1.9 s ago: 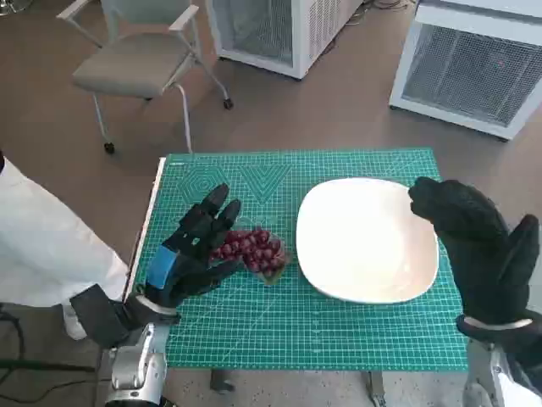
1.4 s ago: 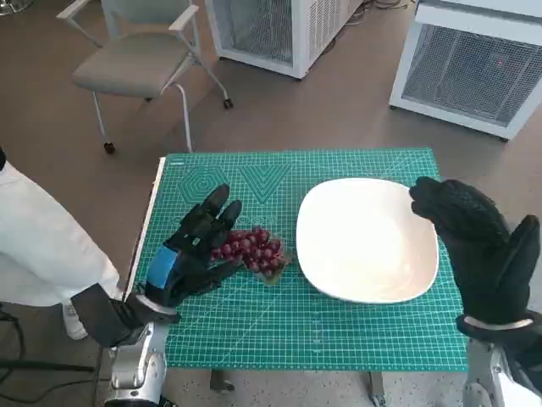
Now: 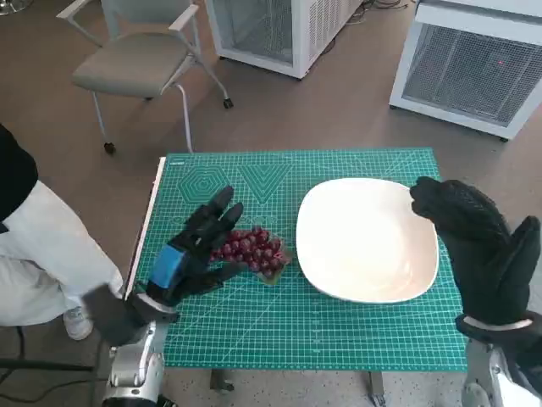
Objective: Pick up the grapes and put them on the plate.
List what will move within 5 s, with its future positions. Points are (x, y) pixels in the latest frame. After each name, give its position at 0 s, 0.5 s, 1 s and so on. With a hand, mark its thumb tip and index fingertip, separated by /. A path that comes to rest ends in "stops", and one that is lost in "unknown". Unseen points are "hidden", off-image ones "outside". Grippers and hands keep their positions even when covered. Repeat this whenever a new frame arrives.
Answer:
bunch of red grapes: (248, 253) (248, 253) (248, 253) (248, 253) (248, 253) (248, 253) (248, 253) (248, 253) (248, 253) (247, 251) (246, 236)
left black-gloved robot hand: (246, 266)/(241, 205) (244, 282)/(253, 211) (252, 281)/(281, 209) (254, 276)/(280, 216) (255, 271)/(277, 220) (255, 267)/(273, 224) (254, 265)/(271, 226) (255, 262)/(272, 226) (255, 260)/(272, 226) (254, 257)/(270, 225) (256, 244)/(277, 211)

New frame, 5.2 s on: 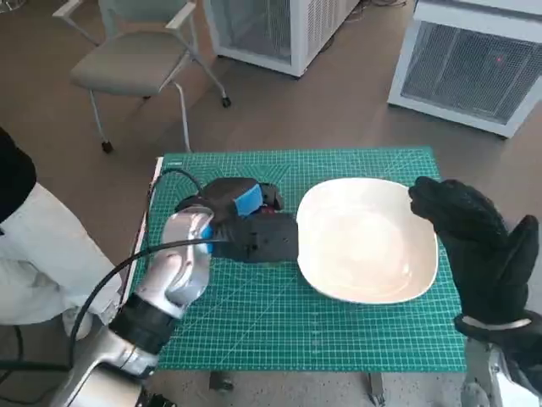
bunch of red grapes: (246, 229) (252, 212) (261, 212) (309, 210) (358, 211) (373, 219) (374, 227) (371, 246) (366, 261) stops
left black-gloved robot hand: (257, 238)/(280, 204) (259, 225)/(282, 188) (269, 228)/(294, 187) (318, 226)/(342, 189) (371, 222)/(394, 188) (388, 221)/(413, 186) (389, 220)/(414, 183) (389, 229)/(421, 182) (383, 239)/(418, 177) (361, 239)/(388, 172) (314, 237)/(328, 173)
right black-gloved robot hand: (530, 217)/(419, 181) (530, 217)/(419, 181) (530, 218)/(420, 181) (535, 219)/(423, 180) (540, 225)/(429, 181) (540, 233)/(434, 184) (540, 240)/(437, 186) (540, 241)/(436, 187) (540, 236)/(434, 189) (540, 231)/(432, 188) (540, 231)/(431, 187)

